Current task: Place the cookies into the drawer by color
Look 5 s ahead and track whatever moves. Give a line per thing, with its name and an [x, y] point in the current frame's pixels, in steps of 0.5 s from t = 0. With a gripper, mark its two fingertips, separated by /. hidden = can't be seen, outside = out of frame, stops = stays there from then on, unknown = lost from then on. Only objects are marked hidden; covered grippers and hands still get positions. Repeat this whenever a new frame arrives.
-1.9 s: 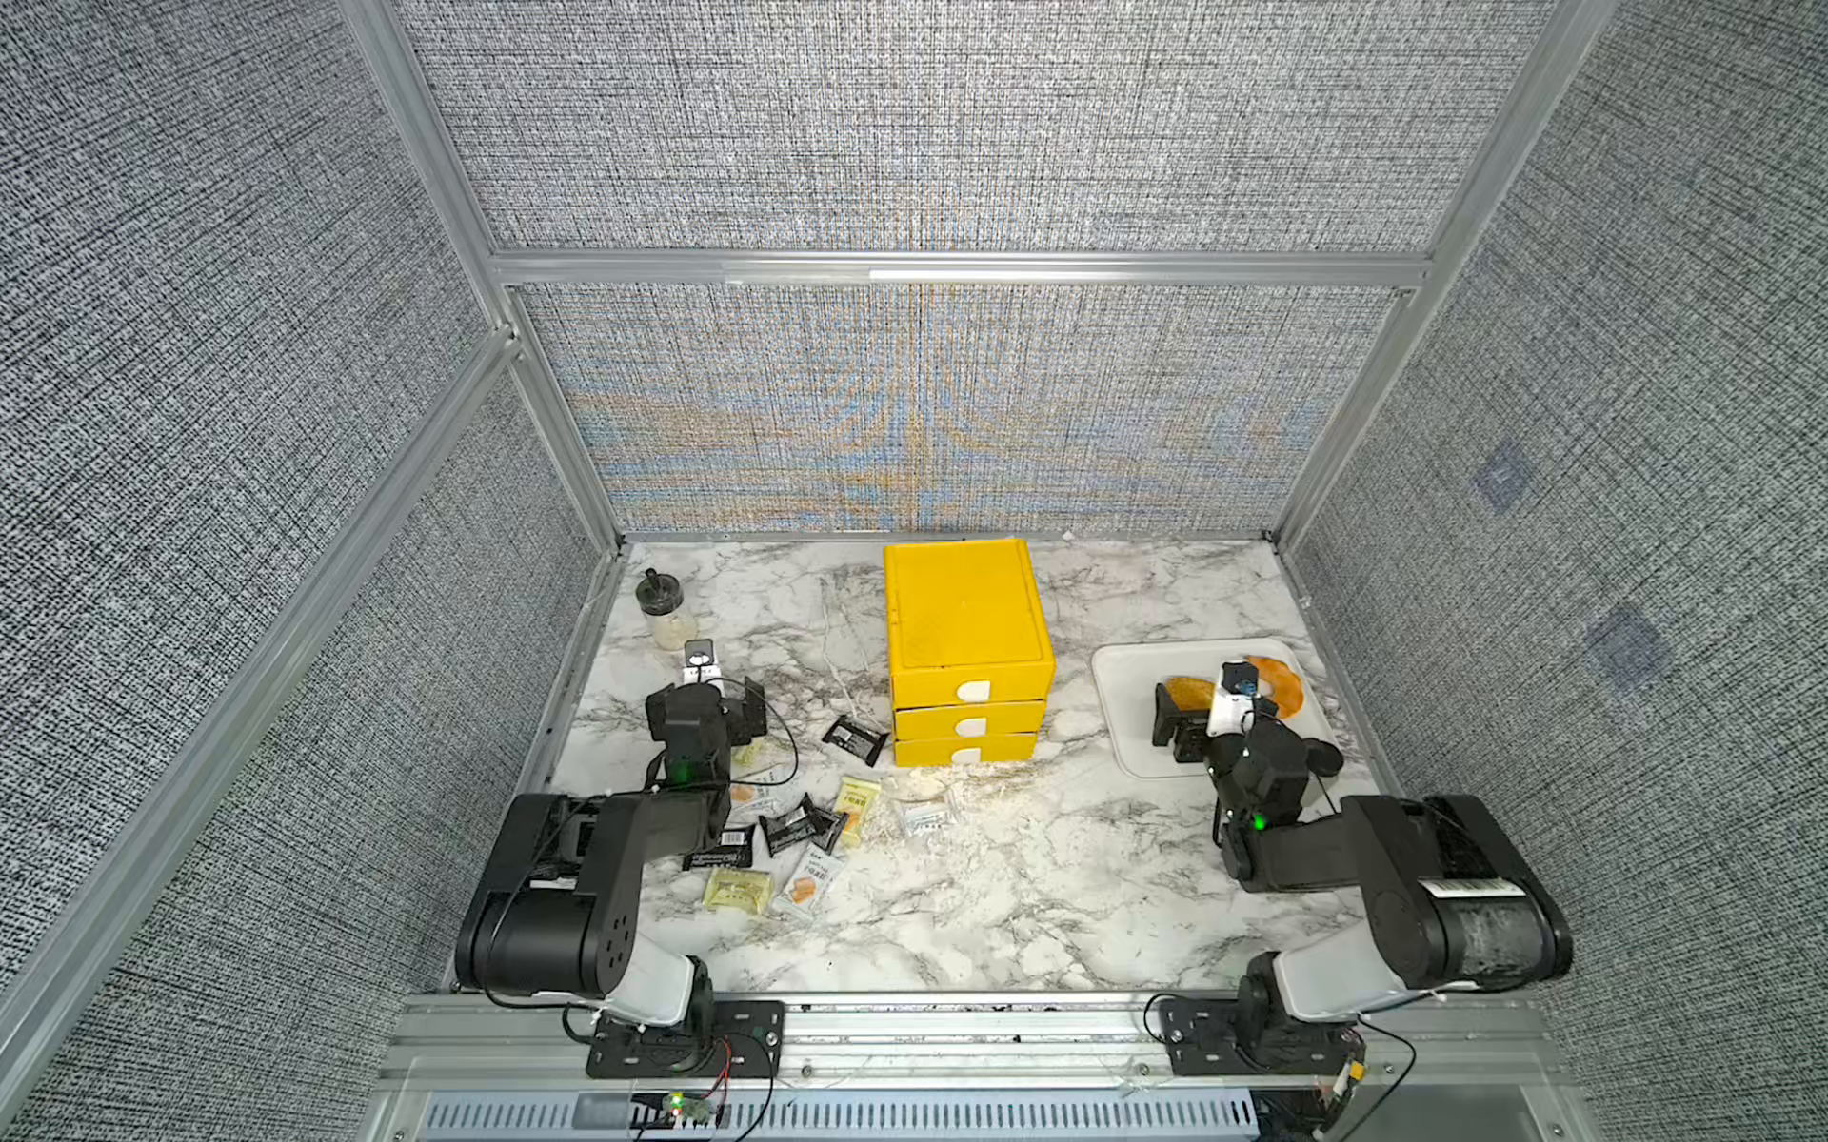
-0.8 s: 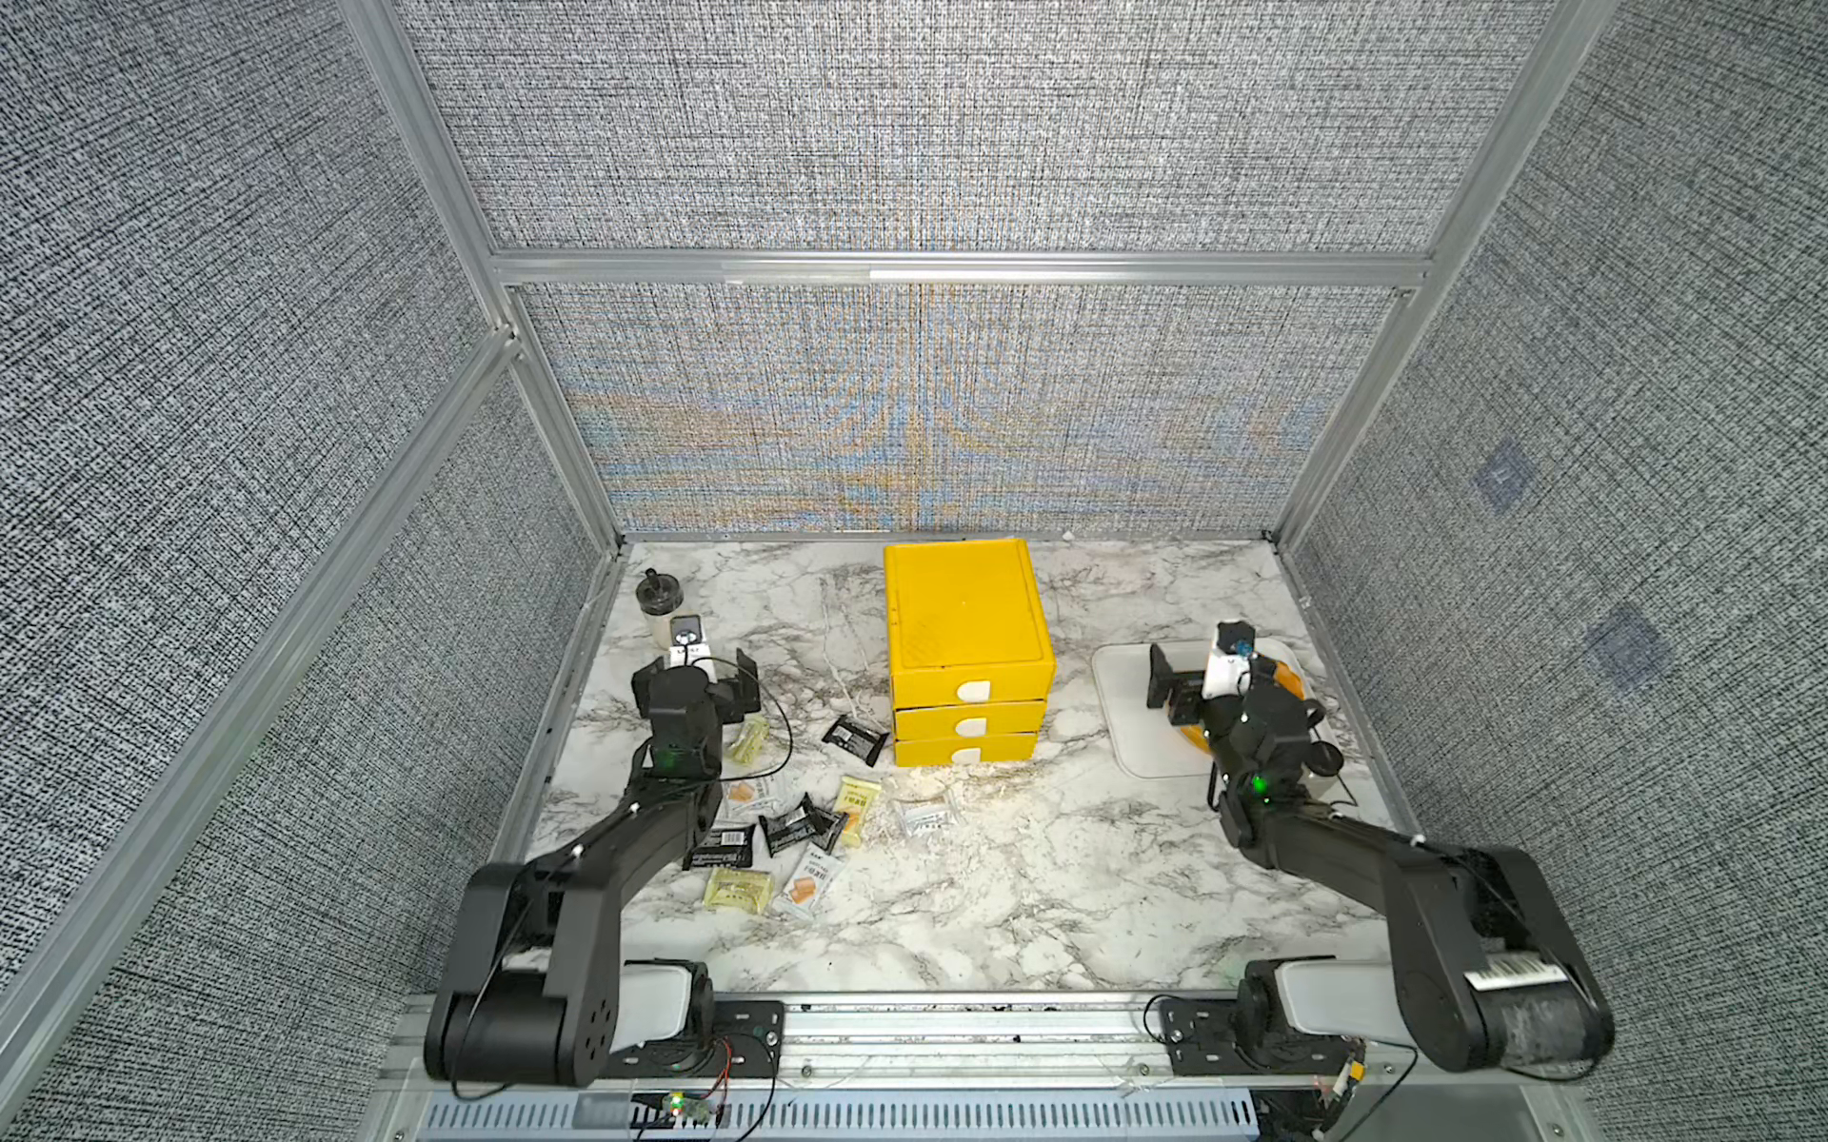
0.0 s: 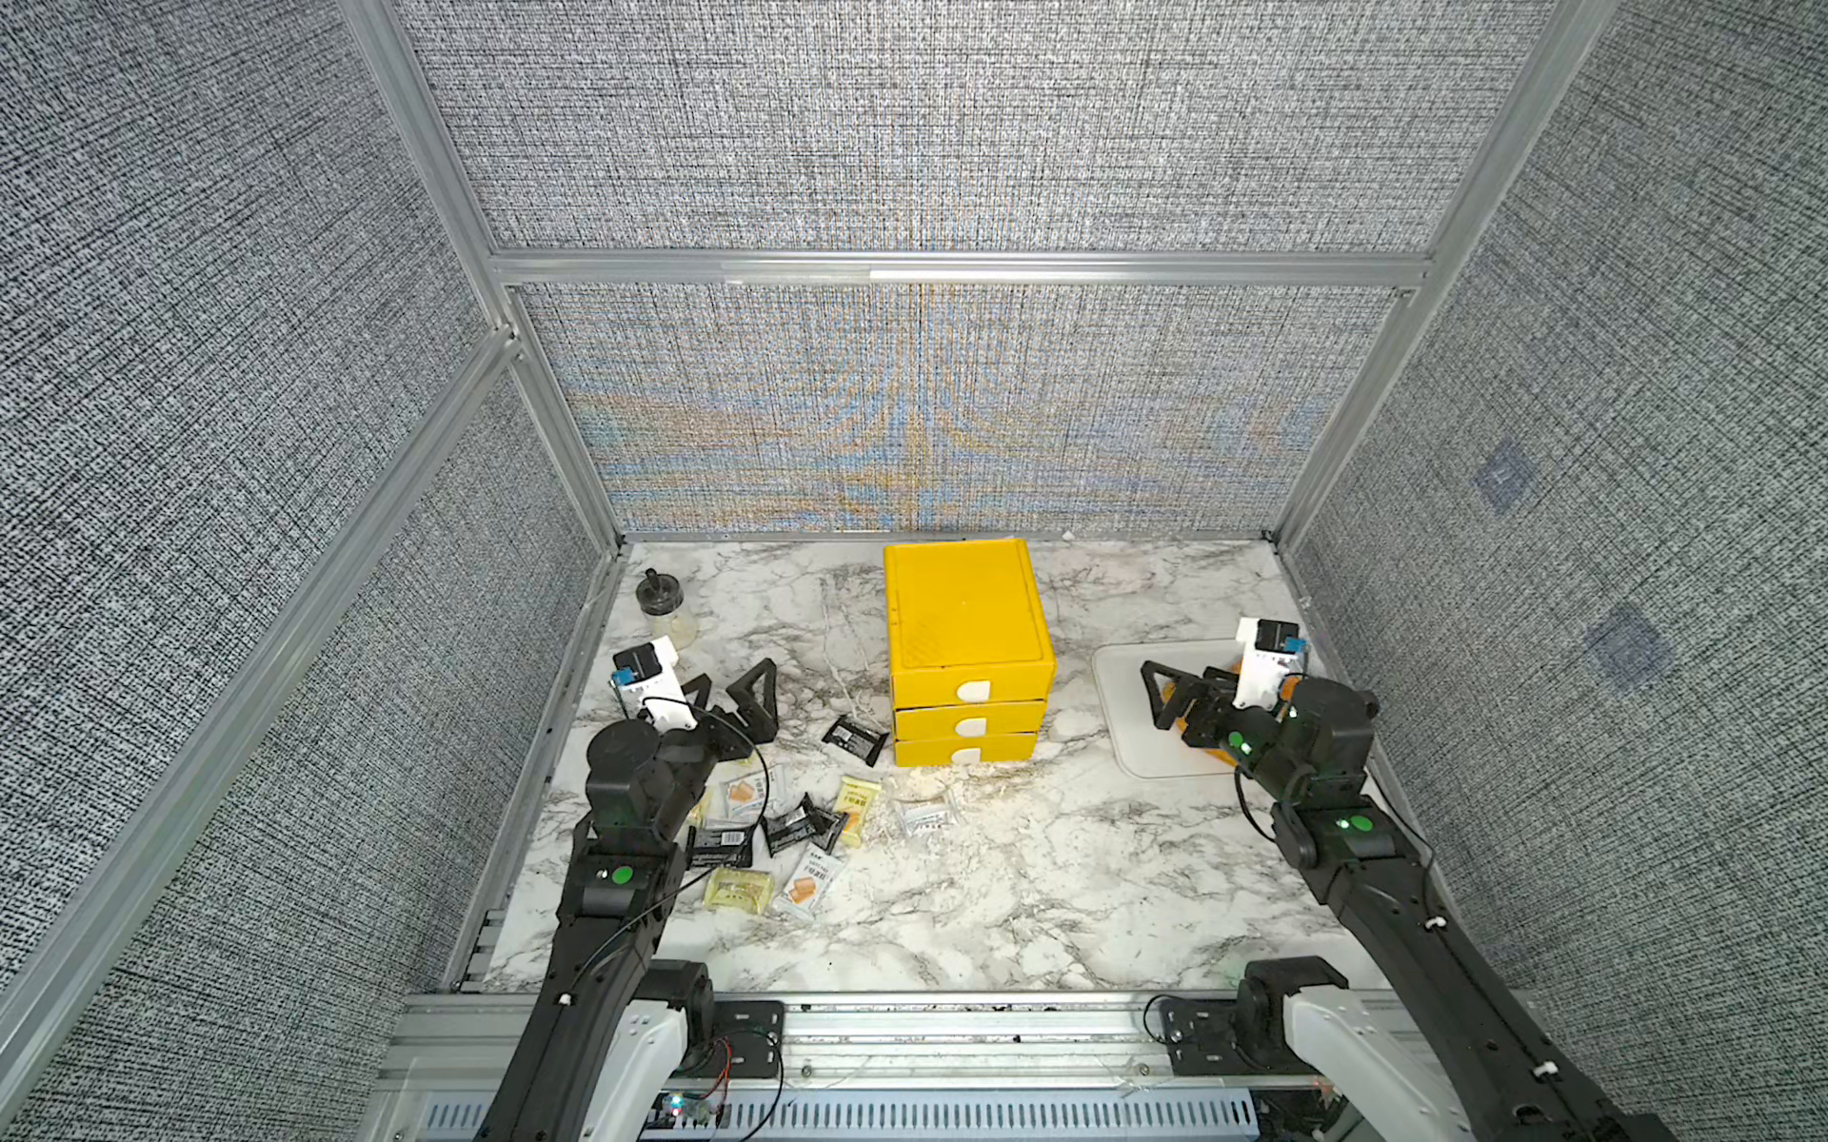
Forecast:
yellow drawer with white handle: [968, 628] [968, 628] [963, 614] [963, 608] [963, 605] [963, 605] [963, 605] [972, 624] [990, 658] [999, 674] [1000, 677]
robot's left gripper: [707, 679]/[770, 664] [760, 707]/[809, 690] [836, 702]/[889, 705] [851, 699]/[906, 705] [863, 658]/[919, 644] [890, 647]/[944, 637] [889, 644]/[944, 637] [890, 647]/[945, 641] [889, 650]/[944, 646] [870, 656]/[928, 653] [802, 688]/[870, 678]
robot's right gripper: [1145, 665]/[1203, 671] [1056, 725]/[1094, 715] [1040, 660]/[1078, 657] [1073, 628]/[1121, 630] [1000, 684]/[1055, 676] [978, 661]/[1026, 662] [969, 658]/[1001, 659] [986, 674]/[1014, 674] [1018, 720]/[1044, 718] [1020, 731]/[1068, 727] [1046, 773]/[1100, 752]

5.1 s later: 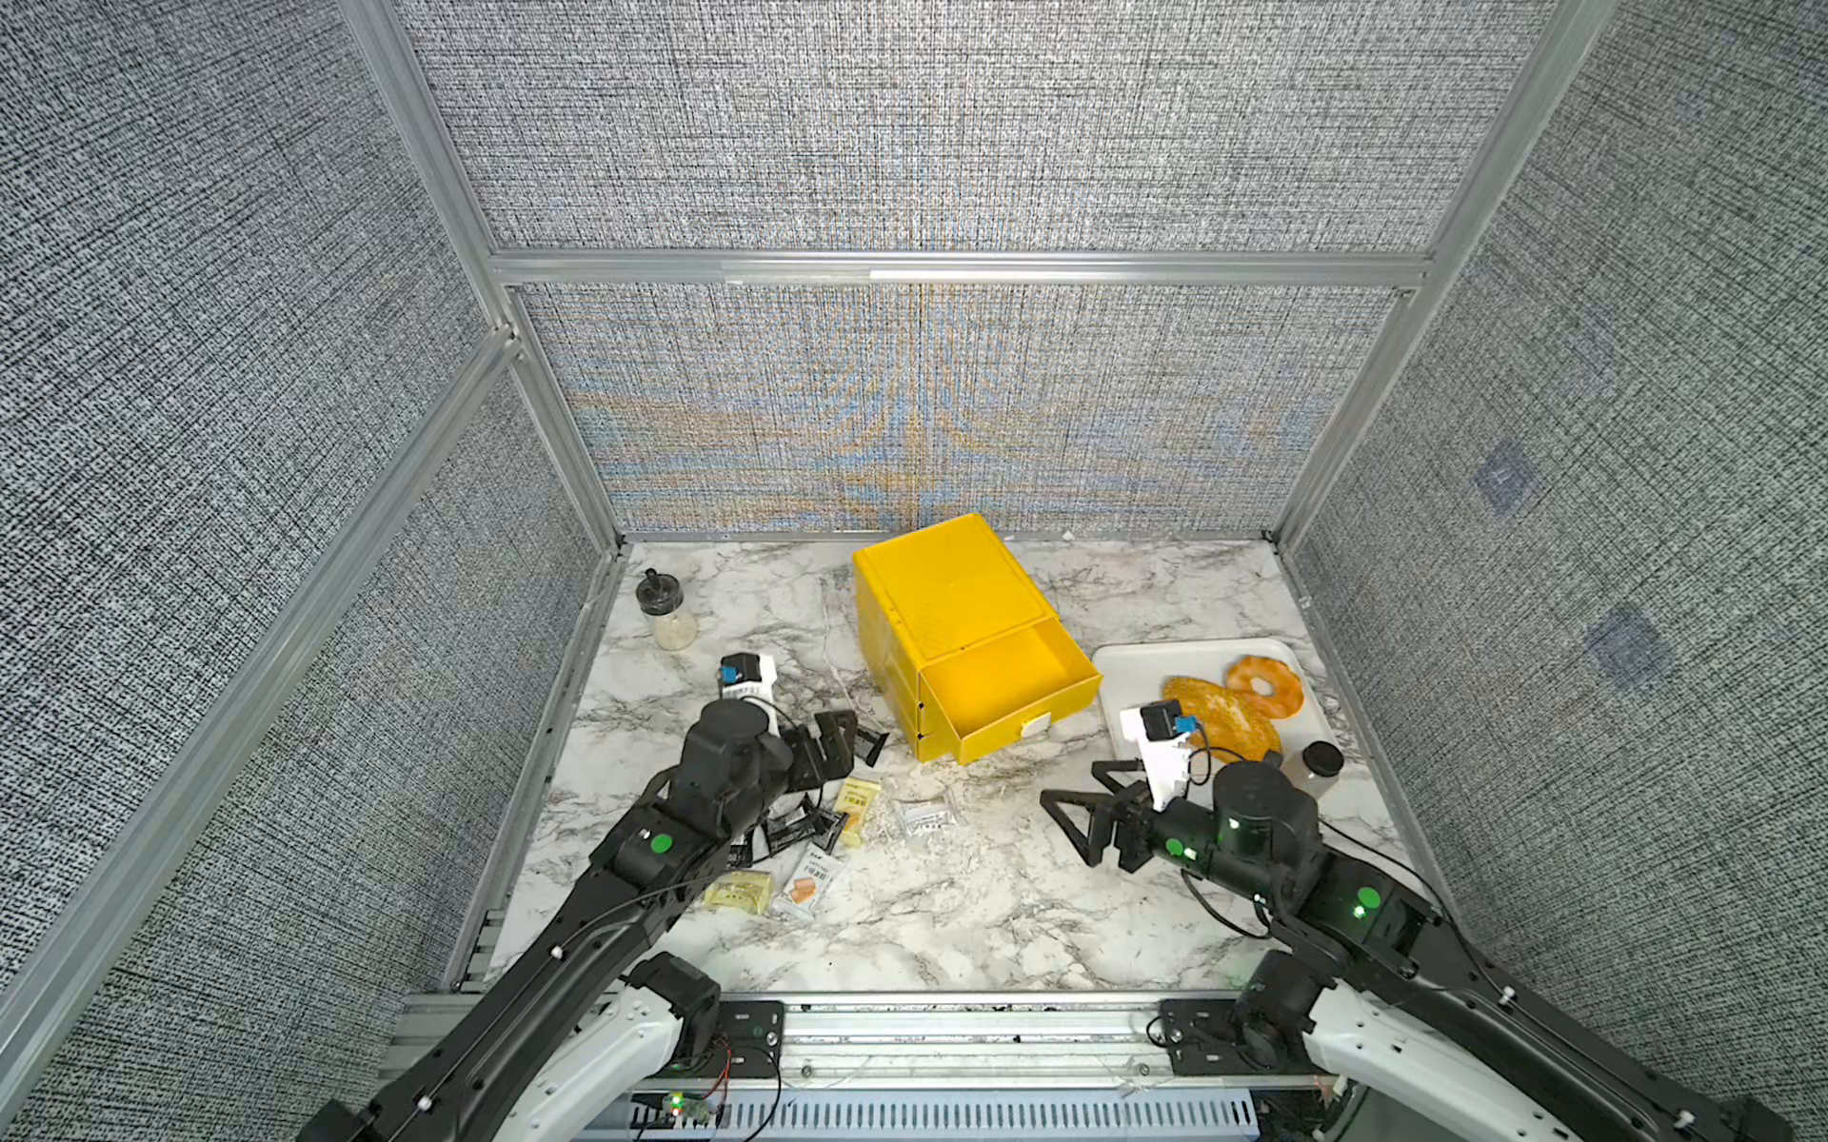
black cookie packet: [720, 848] hidden hidden hidden [720, 848] [720, 848] [726, 845] [733, 843] [791, 822] hidden hidden
robot's left gripper: [786, 730]/[854, 715] [739, 863]/[785, 839] [710, 869]/[741, 853] [726, 851]/[769, 840] [748, 840]/[771, 837] [739, 835]/[761, 833] [736, 833]/[752, 832] [742, 834]/[744, 834] [788, 776]/[792, 776] [872, 715]/[876, 716] [981, 680]/[985, 681]
robot's right gripper: [1041, 797]/[1090, 770] [1008, 876]/[1042, 843] [1001, 880]/[1036, 848] [1002, 878]/[1038, 847] [1006, 880]/[1042, 850] stops

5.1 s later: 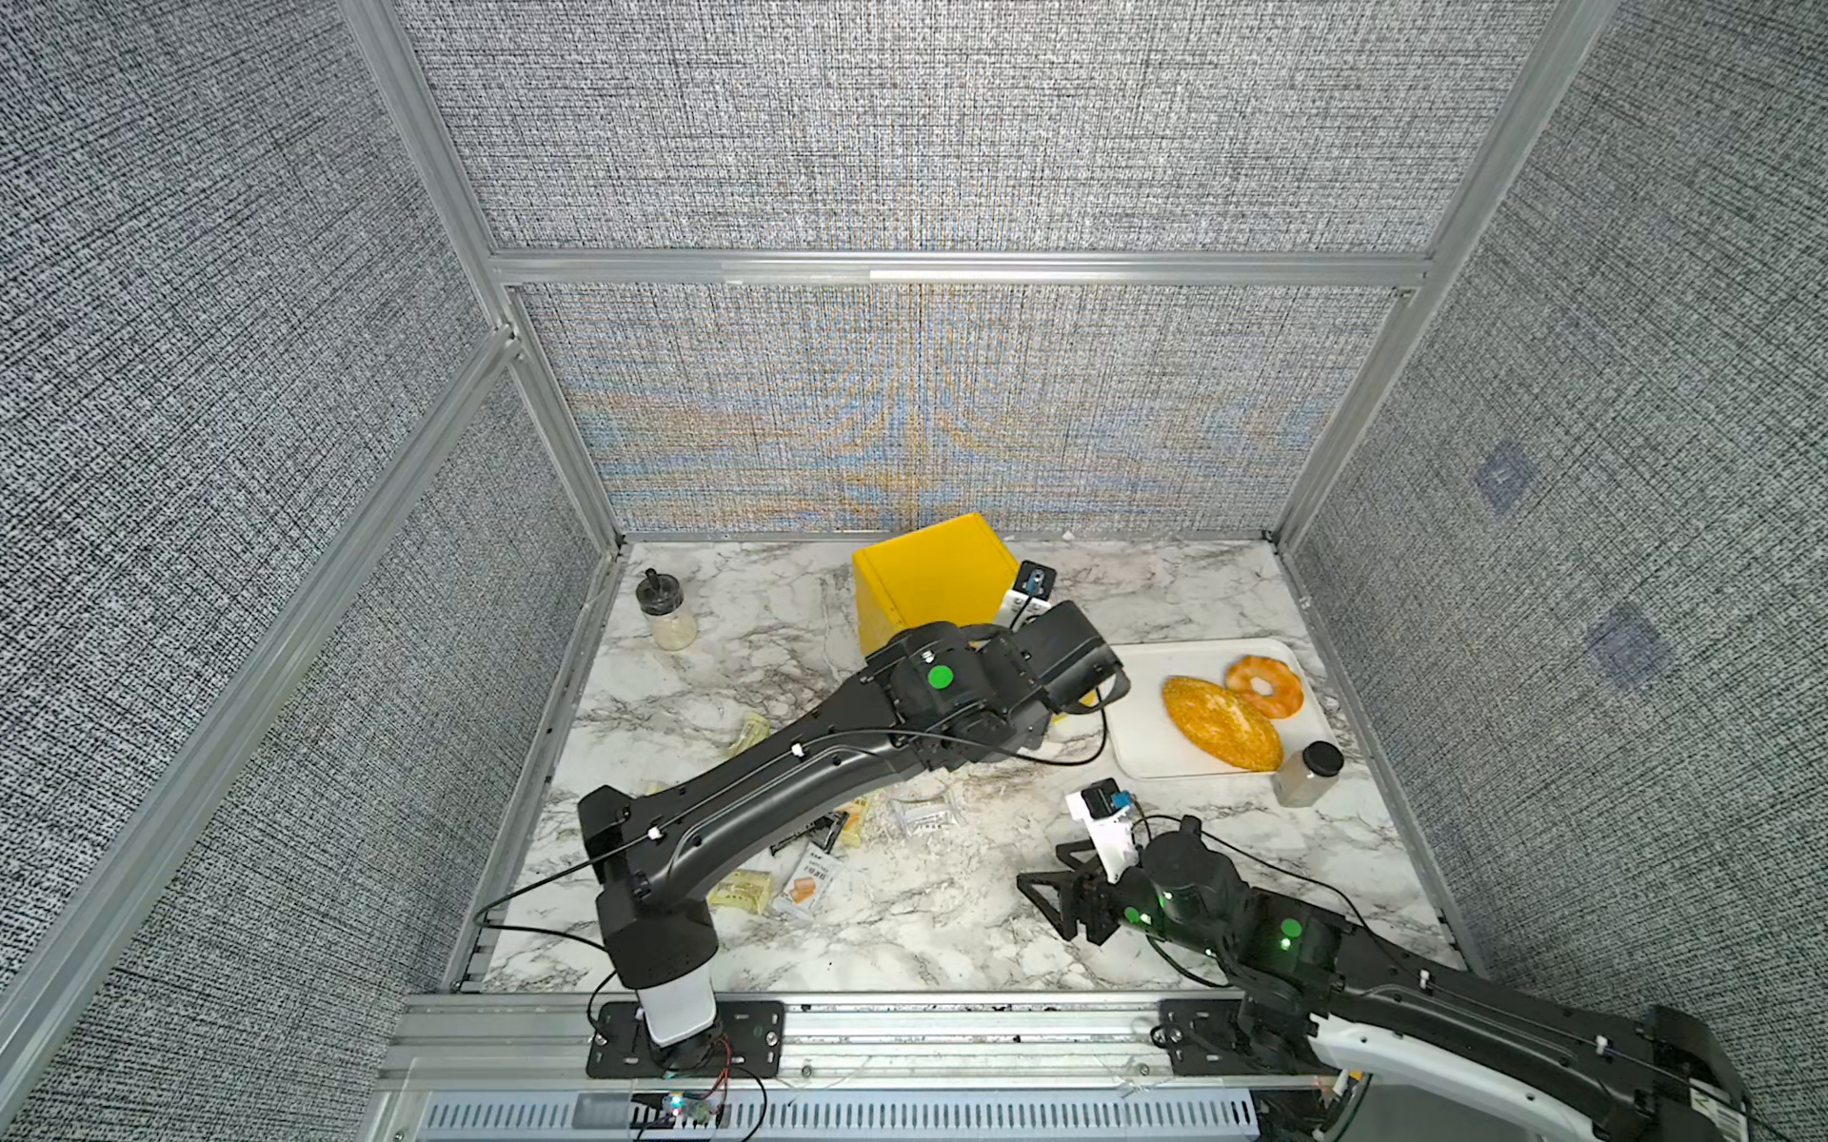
black cookie packet: [791, 828] [791, 828] [791, 828] hidden [791, 828] [791, 828] [791, 828] [789, 833] [791, 821] [808, 782] [945, 682]
robot's left gripper: [997, 675]/[1001, 677] [959, 670]/[969, 672] [824, 707]/[910, 714] [733, 799]/[815, 781] [715, 823]/[785, 784] [710, 824]/[775, 780] [694, 830]/[757, 782] [685, 843]/[747, 791] [685, 842]/[747, 790] [692, 840]/[754, 789] [732, 825]/[790, 784]
robot's right gripper: [1018, 882]/[1056, 854] [1017, 882]/[1056, 853] [1000, 899]/[1041, 862] [952, 911]/[985, 872] [847, 878]/[884, 855] [813, 830]/[851, 814] [780, 824]/[814, 798] [786, 817]/[809, 800] [789, 809]/[794, 805] [814, 764]/[817, 762] [961, 665]/[965, 663]

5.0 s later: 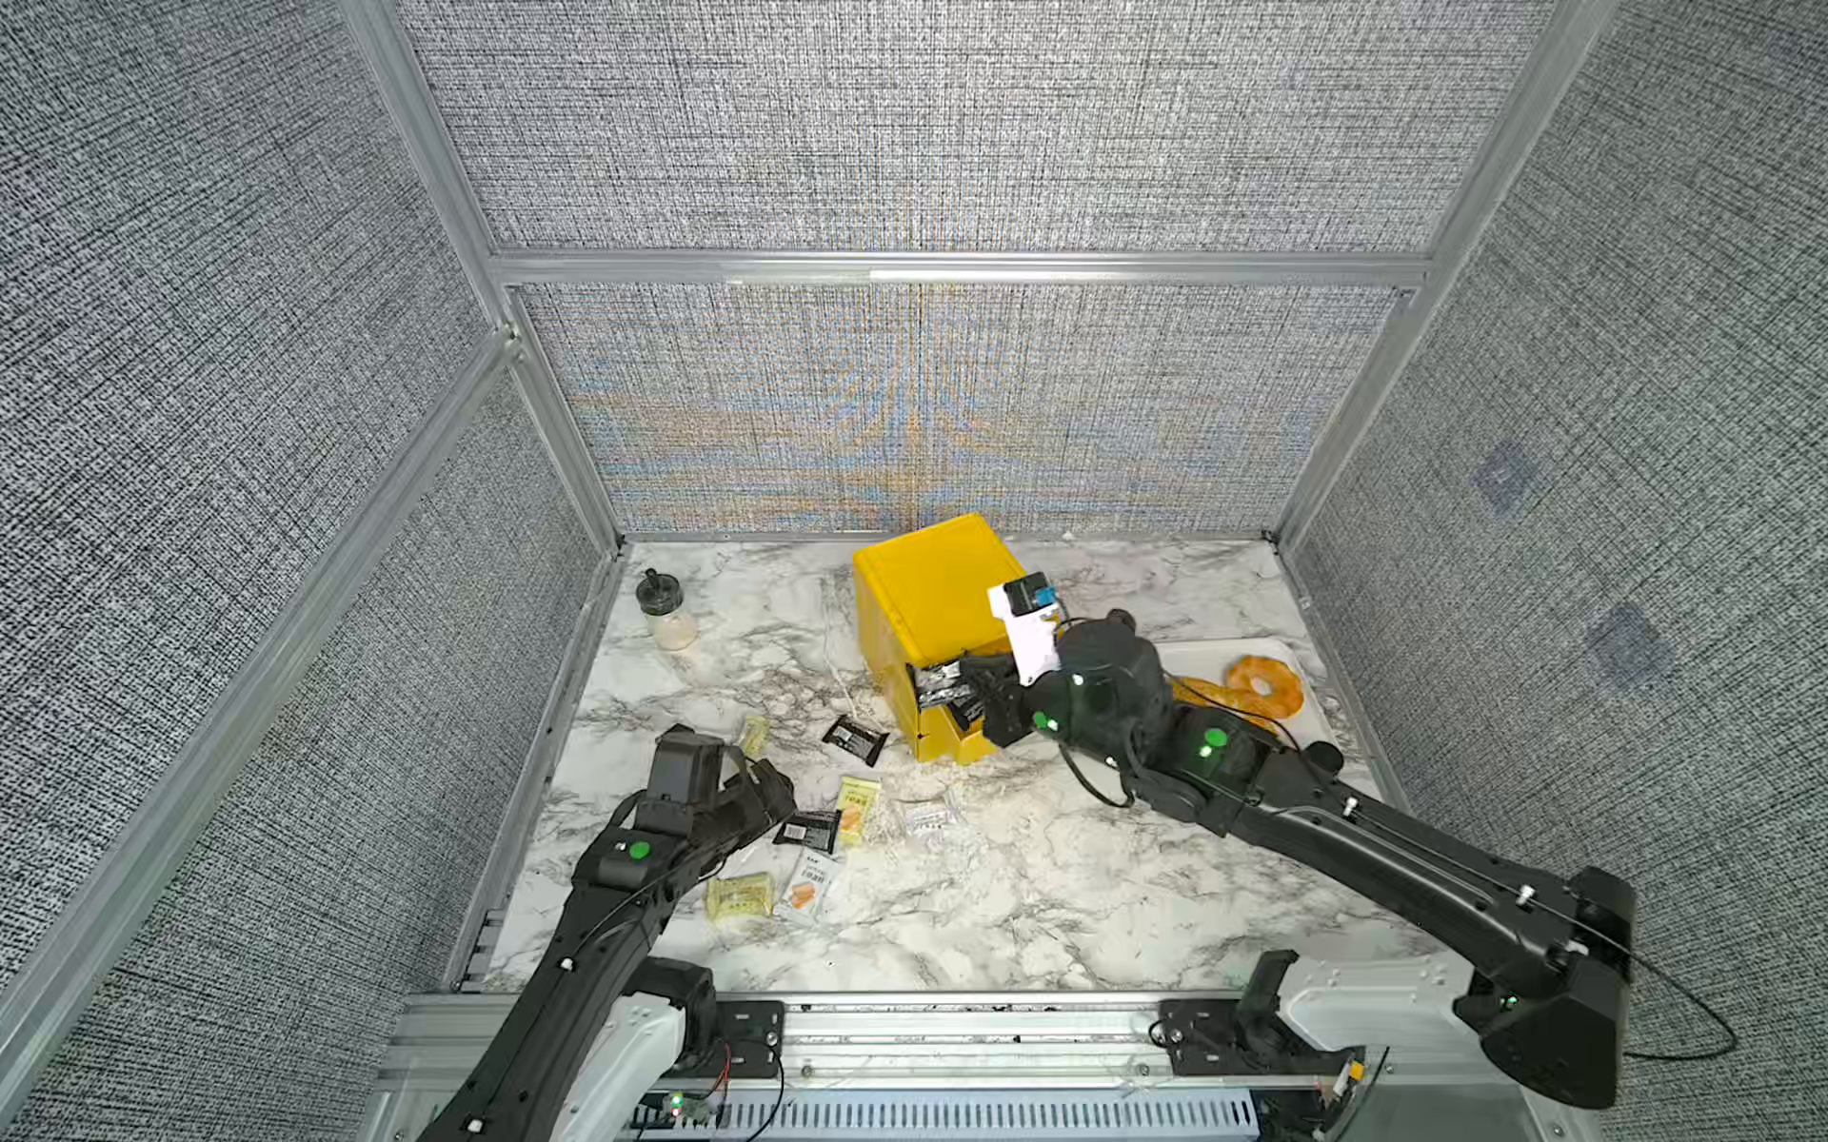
black cookie packet: [945, 682] [1048, 657] [1040, 668] [1040, 668] [1040, 668] [1040, 668] [1040, 668] [1040, 668] [1040, 668] hidden [1040, 665]
black cookie packet: [854, 739] [854, 739] [854, 739] [854, 739] [852, 741] [837, 753] [822, 742] [893, 714] [988, 685] hidden [1011, 682]
robot's left gripper: [732, 825]/[790, 784] [754, 781]/[807, 748] [792, 754]/[844, 722] [825, 752]/[867, 708] [841, 763]/[874, 722] [826, 774]/[842, 755] [805, 742]/[824, 724] [859, 712]/[883, 699] [987, 658]/[1016, 656] [1003, 649]/[1074, 658] [909, 705]/[995, 713]
robot's right gripper: [961, 665]/[965, 663] [1030, 627]/[1067, 619] [1055, 689]/[1121, 672] [1073, 726]/[1139, 711] [1072, 727]/[1136, 712] [1071, 729]/[1134, 713] [1067, 748]/[1125, 733] [1067, 764]/[1122, 753] [1070, 768]/[1124, 756] [1067, 777]/[1121, 765] [1053, 801]/[1104, 782]

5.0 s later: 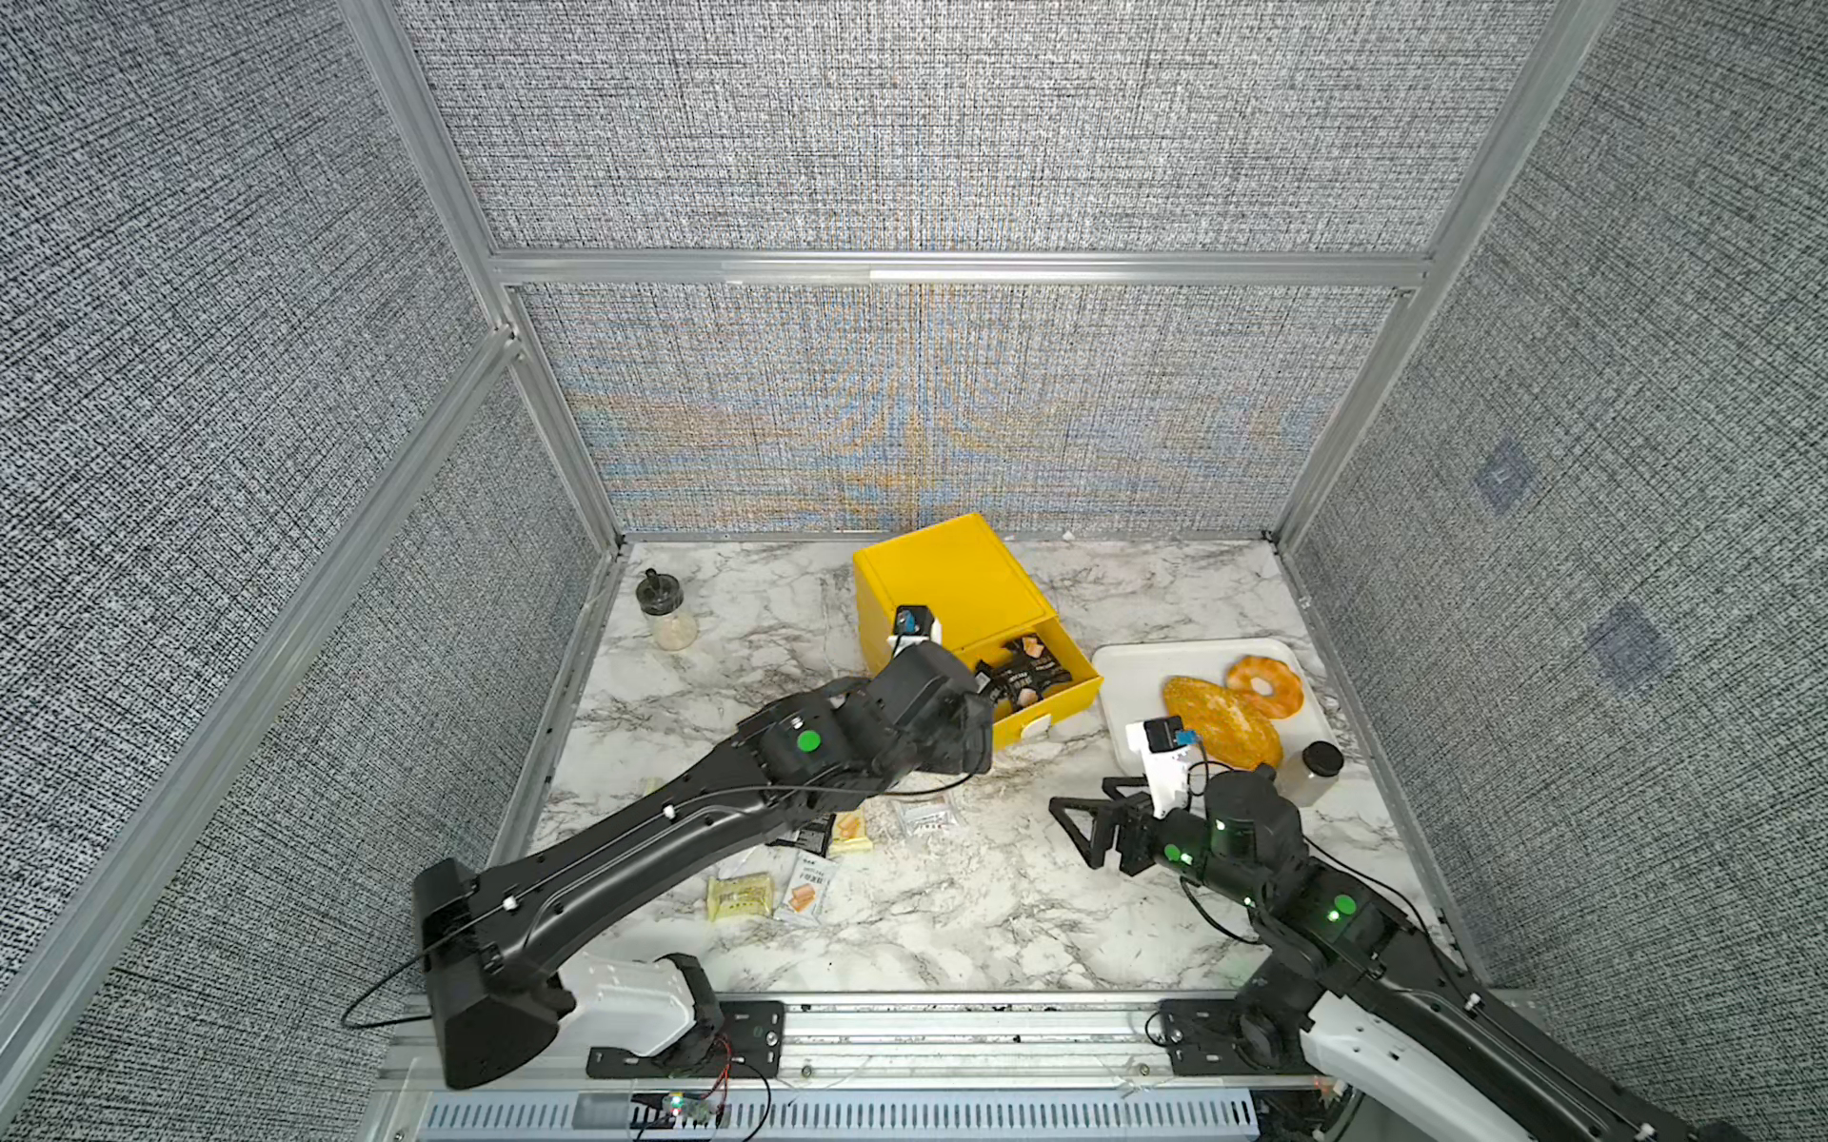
black cookie packet: [803, 831] hidden [803, 831] [803, 831] [803, 830] [803, 824] [807, 817] [818, 787] [889, 723] [995, 658] [1002, 676]
robot's left gripper: [900, 712]/[985, 719] [778, 806]/[859, 792] [754, 835]/[804, 809] [744, 833]/[783, 807] [744, 843]/[782, 818] [754, 828]/[789, 806] [748, 825]/[783, 802] [724, 822]/[778, 785] [730, 814]/[791, 772] [751, 806]/[809, 767] [771, 798]/[832, 763]
robot's right gripper: [1050, 805]/[1101, 785] [977, 882]/[1022, 839] [872, 870]/[911, 836] [828, 818]/[857, 802] [813, 835]/[843, 820] [811, 824]/[827, 817] [826, 820]/[829, 819] [838, 782]/[841, 781] [916, 719]/[920, 718] [1027, 661]/[1030, 661] [1025, 671]/[1031, 670]

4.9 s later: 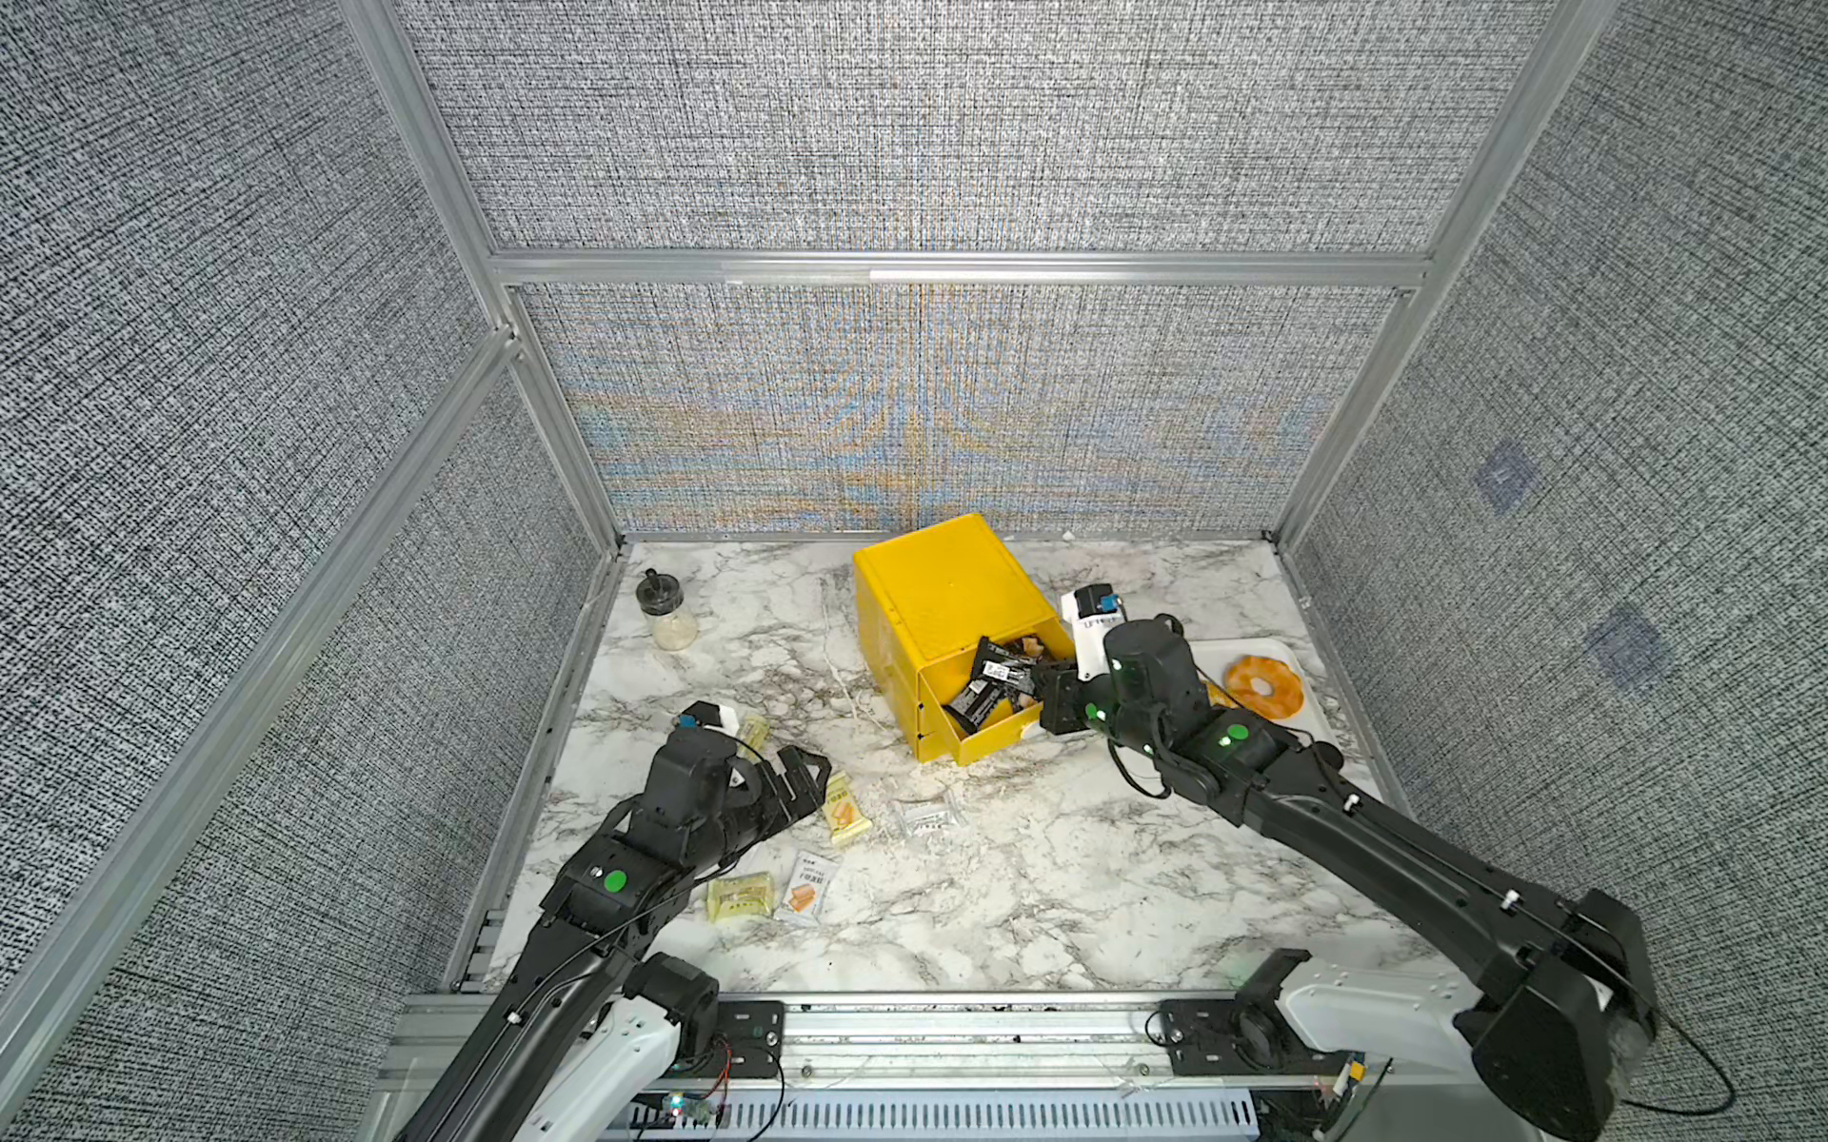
yellow drawer with white handle: [1000, 677] [1000, 677] [1000, 677] [1000, 677] [1000, 677] [994, 665] [979, 638] [971, 628] [970, 625] [963, 605] [963, 605]
black cookie packet: [980, 694] [980, 688] [980, 688] [980, 688] [980, 688] [974, 681] [959, 662] [954, 657] [954, 657] hidden hidden
black cookie packet: [1040, 665] [1040, 665] [1040, 665] [1040, 665] [1040, 665] [1034, 657] [1019, 637] [1014, 631] [1014, 631] hidden hidden
black cookie packet: [1011, 682] [1011, 682] [1011, 682] [1011, 682] [1011, 682] [1006, 673] [993, 651] [985, 645] [985, 645] hidden hidden
black cookie packet: [1005, 668] [988, 708] [988, 711] [988, 711] [988, 711] [982, 700] [967, 674] [963, 665] [963, 665] hidden hidden
robot's left gripper: [768, 800]/[828, 764] [776, 795]/[839, 761] [780, 776]/[844, 744] [785, 753]/[852, 726] [843, 661]/[913, 642] [868, 632]/[938, 624] [870, 642]/[938, 636] [871, 632]/[939, 626] [879, 613]/[949, 603] stops
robot's right gripper: [1032, 671]/[1035, 670] [1015, 668]/[1037, 664] [1020, 687]/[1072, 671] [1036, 717]/[1098, 697] [1052, 774]/[1107, 754] [1019, 779]/[1062, 763] [985, 709]/[1026, 699] [1008, 705]/[1048, 695] [1019, 714]/[1060, 708] [976, 664]/[1007, 661] [994, 678]/[1024, 678]

